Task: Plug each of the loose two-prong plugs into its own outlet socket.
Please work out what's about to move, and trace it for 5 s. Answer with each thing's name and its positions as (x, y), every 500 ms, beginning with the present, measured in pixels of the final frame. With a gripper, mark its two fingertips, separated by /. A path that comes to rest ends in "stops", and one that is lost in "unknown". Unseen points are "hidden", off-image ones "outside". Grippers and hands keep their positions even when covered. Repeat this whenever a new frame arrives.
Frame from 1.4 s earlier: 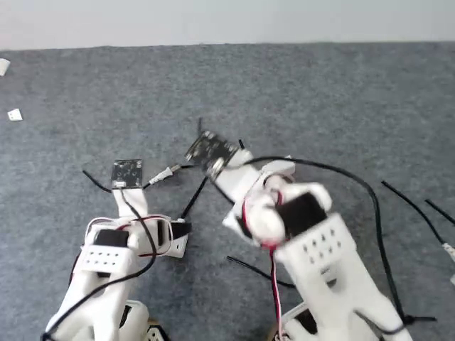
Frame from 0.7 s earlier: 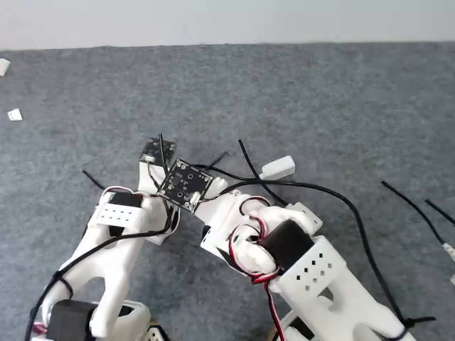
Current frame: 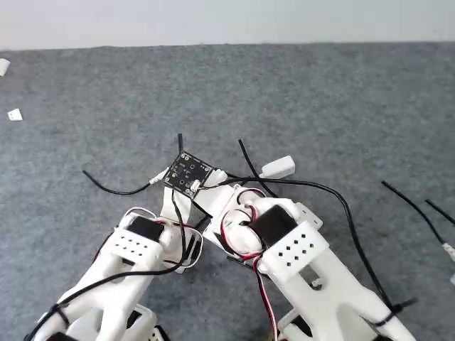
white outlet socket with black cord: (191, 240) (199, 242) (207, 245) (210, 246) (210, 246) (210, 248) (214, 251) (222, 256) (234, 263) (245, 271) (250, 273)
white plug with black cord: (195, 199) (212, 192) (230, 185) (239, 191) (227, 204) (212, 210) (212, 212) (220, 212) (230, 209) (240, 205) (251, 201)
left gripper: (174, 237)/(197, 244) (176, 240)/(207, 247) (178, 242)/(218, 250) (168, 235)/(211, 240) (151, 229)/(195, 226) (142, 229)/(186, 222) (141, 231)/(184, 227) (144, 233)/(185, 233) (148, 233)/(188, 234) (151, 234)/(191, 235) (168, 231)/(201, 233)
right gripper: (210, 223)/(217, 216) (219, 215)/(227, 209) (227, 208)/(236, 202) (230, 210)/(239, 205) (213, 227)/(222, 222) (199, 238)/(209, 232) (202, 242)/(211, 235) (212, 243)/(222, 236) (229, 238)/(239, 232) (246, 233)/(256, 228) (259, 230)/(269, 225)

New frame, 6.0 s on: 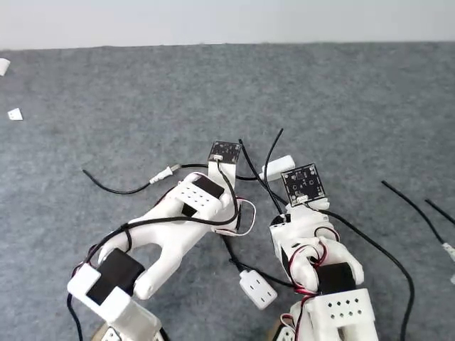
white outlet socket with black cord: (250, 272) (241, 267) (234, 262) (237, 266) (245, 277) (247, 288) stops
left gripper: (218, 220)/(230, 222) (210, 211)/(216, 212) (202, 192)/(208, 192) (195, 195)/(202, 196) (187, 216)/(197, 218) (180, 221)/(196, 224) (170, 219)/(187, 222) (166, 243)/(227, 251) (173, 244)/(213, 250) (180, 245)/(199, 249) (181, 244)/(198, 245)

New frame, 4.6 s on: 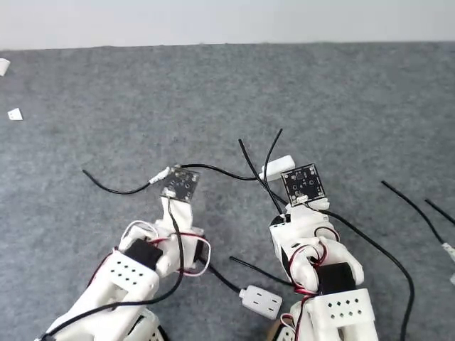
white outlet socket with black cord: (245, 289) (245, 289) (245, 289) (245, 289) (245, 289) (245, 289) (243, 288) (238, 286) (224, 252) (217, 222) (218, 220)
left gripper: (181, 245)/(196, 249) (181, 244)/(198, 244) (179, 242)/(211, 236) (176, 242)/(223, 229) (177, 242)/(208, 234) (178, 242)/(194, 239) (179, 240)/(186, 239) (181, 233)/(187, 232) (184, 188)/(191, 186) (194, 156)/(202, 156) (201, 165)/(250, 161)

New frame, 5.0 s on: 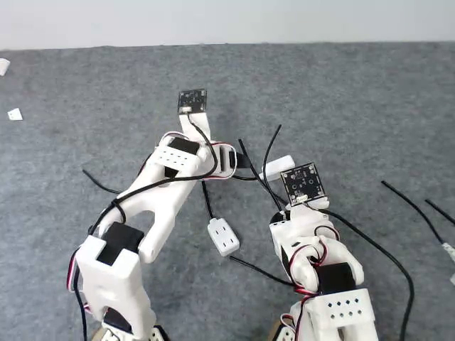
white outlet socket with black cord: (218, 220) (218, 220) (218, 220) (218, 220) (216, 221) (206, 223) (192, 212) stops
white plug with black cord: (273, 193) (272, 200) (273, 210) stops
left gripper: (201, 165)/(250, 161) (185, 191)/(240, 184) (180, 219)/(240, 206) (204, 227)/(261, 221) (208, 230)/(240, 227) (193, 229)/(217, 230) (180, 221)/(204, 219) (177, 223)/(207, 220) (158, 217)/(193, 211) (145, 215)/(185, 206) (143, 215)/(181, 208)
right gripper: (277, 218)/(288, 215) (277, 223)/(287, 220) (276, 227)/(287, 224) (278, 227)/(288, 224) (279, 227)/(289, 224) (279, 227)/(289, 224) (279, 227)/(289, 224) (279, 227)/(289, 224) (279, 229)/(289, 225) stops

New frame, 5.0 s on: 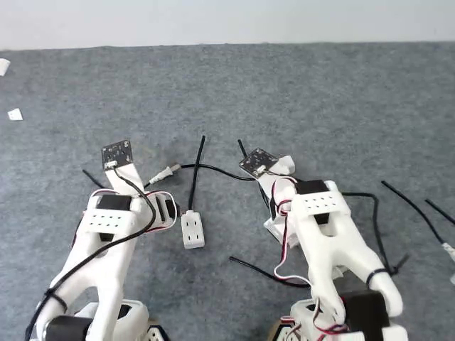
white plug with black cord: (273, 213) (271, 212) (271, 212) (272, 210) (254, 203) (224, 193) (209, 191) (203, 195) (198, 199) (214, 187) (201, 197)
left gripper: (143, 215)/(181, 208) (143, 215)/(181, 208) (143, 215)/(181, 208) (143, 215)/(181, 208) (144, 213)/(177, 208) (147, 210)/(171, 207) (151, 212)/(171, 212) (155, 218)/(174, 220) (160, 224)/(178, 229) (162, 226)/(179, 230) (171, 233)/(188, 240)
right gripper: (280, 232)/(288, 225) (278, 231)/(286, 224) (278, 231)/(286, 224) (279, 228)/(288, 222) (263, 224)/(271, 217) (233, 218)/(242, 211) (219, 218)/(227, 212) (214, 224)/(222, 216) (209, 229)/(218, 221) (219, 216)/(229, 209) (206, 225)/(214, 218)

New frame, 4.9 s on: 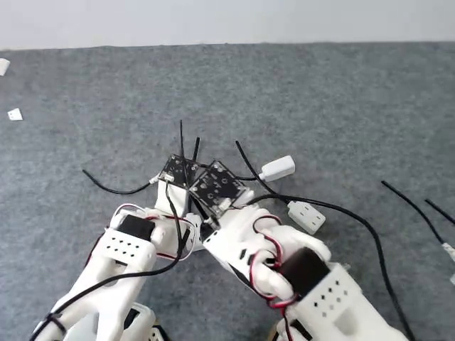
white plug with black cord: (196, 199) (218, 191) (222, 190) (225, 188) (218, 196) (207, 195) (206, 193) (203, 193) (205, 201) (205, 206) (203, 208)
left gripper: (169, 232)/(186, 237) (177, 241)/(193, 249) (159, 235)/(175, 240) (141, 229)/(157, 232) (112, 221)/(129, 219) stops
right gripper: (204, 227)/(213, 220) (213, 218)/(222, 211) (207, 211)/(218, 203) (202, 204)/(213, 195) (191, 210)/(208, 202) (188, 215)/(200, 207) (186, 211)/(199, 202) (185, 211)/(196, 202) (187, 222)/(198, 214) (189, 228)/(199, 220) (190, 232)/(200, 224)

